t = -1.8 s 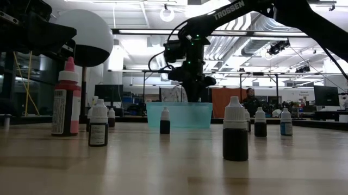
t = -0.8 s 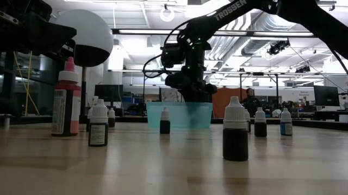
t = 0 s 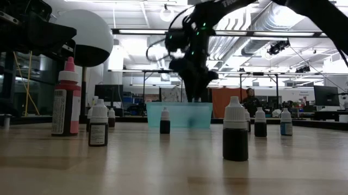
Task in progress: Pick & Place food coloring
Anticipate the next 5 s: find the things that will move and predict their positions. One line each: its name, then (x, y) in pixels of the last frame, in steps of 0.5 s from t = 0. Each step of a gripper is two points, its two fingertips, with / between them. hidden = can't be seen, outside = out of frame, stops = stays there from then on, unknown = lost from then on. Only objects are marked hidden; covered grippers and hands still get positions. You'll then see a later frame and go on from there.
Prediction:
small dark dropper bottle: (246, 121) (246, 121) (246, 121) (246, 121) (246, 121) (246, 121) (238, 109) (224, 90) (206, 61) (188, 72) (179, 93)
robot's right gripper: (190, 99)/(197, 100) (214, 60)/(219, 63) (254, 65)/(257, 68) (255, 94)/(254, 97) (254, 111)/(249, 112) (250, 118)/(245, 119) (247, 119)/(245, 119) (236, 109)/(236, 109) (208, 57)/(208, 59) (189, 59)/(190, 61) (174, 89)/(176, 90)

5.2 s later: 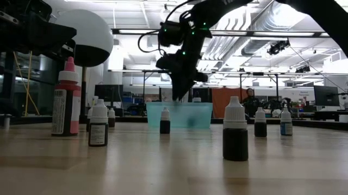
small dark dropper bottle: (177, 103) (180, 117) stops
robot's right gripper: (176, 100)/(178, 100) (179, 111)/(181, 111) (179, 116)/(182, 116) (178, 116)/(183, 116) (176, 105)/(183, 105) (176, 54)/(182, 57) (177, 20)/(180, 27) (228, 25)/(227, 32) (296, 39)/(291, 47) (314, 98)/(302, 103) (301, 118)/(286, 119)

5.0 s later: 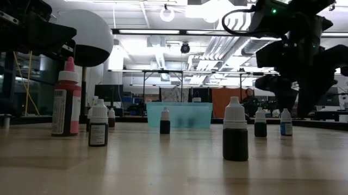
blue-labelled dropper bottle: (286, 122) (286, 122) (284, 121) (253, 72) (218, 36) (201, 49) (195, 82) (201, 103) (201, 110) (200, 112) (200, 117)
robot's right gripper: (301, 118)/(286, 119) (291, 122)/(279, 123) (286, 121)/(281, 122) (257, 75)/(253, 76) (219, 26)/(218, 29) (185, 41)/(185, 43) (190, 79)/(191, 80) (201, 100)/(201, 100) (199, 106)/(199, 106) (196, 109)/(197, 109) (196, 116)/(196, 116)

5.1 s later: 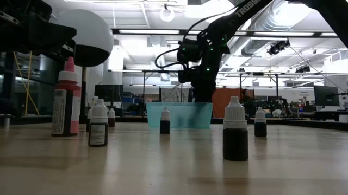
small dark dropper bottle: (165, 121) (165, 121) (165, 121) (165, 121) (165, 121) (165, 121) (165, 121) (165, 121) (165, 121) (164, 115) (159, 87)
robot's right gripper: (196, 116)/(196, 116) (197, 116)/(198, 116) (197, 111)/(198, 111) (197, 85)/(198, 87) (206, 61)/(204, 65) (216, 57)/(208, 62) (196, 93)/(189, 96) (176, 112)/(170, 113) (170, 116)/(164, 117) (168, 116)/(165, 116) (161, 104)/(159, 104)

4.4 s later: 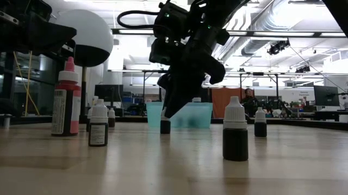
small dark dropper bottle: (165, 121) (160, 93) (155, 65) (164, 61) (172, 80) (173, 99) (172, 116) stops
robot's right gripper: (168, 116)/(165, 117) (162, 111)/(161, 111) (155, 62)/(155, 64) (162, 54)/(164, 55) (176, 80)/(178, 81) (169, 97)/(171, 98) (170, 111)/(172, 111) (172, 112)/(174, 112) (171, 112)/(175, 112) (168, 103)/(172, 105) (147, 58)/(151, 61)

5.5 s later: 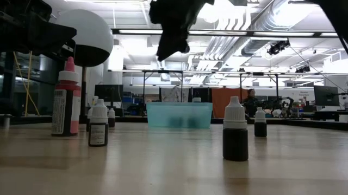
small dark dropper bottle: (260, 122) (260, 122) (260, 122) (260, 122) (260, 122) (260, 122) (260, 122) (254, 119) (229, 106) (204, 93) (184, 83)
robot's right gripper: (158, 55)/(159, 59) (229, 60)/(226, 66) (288, 104)/(276, 107) (273, 105)/(261, 106) (271, 118)/(255, 119) (266, 117)/(255, 118) (265, 117)/(257, 118) (262, 117)/(258, 117) (227, 79)/(225, 80) (196, 63)/(196, 64) (182, 85)/(182, 85)

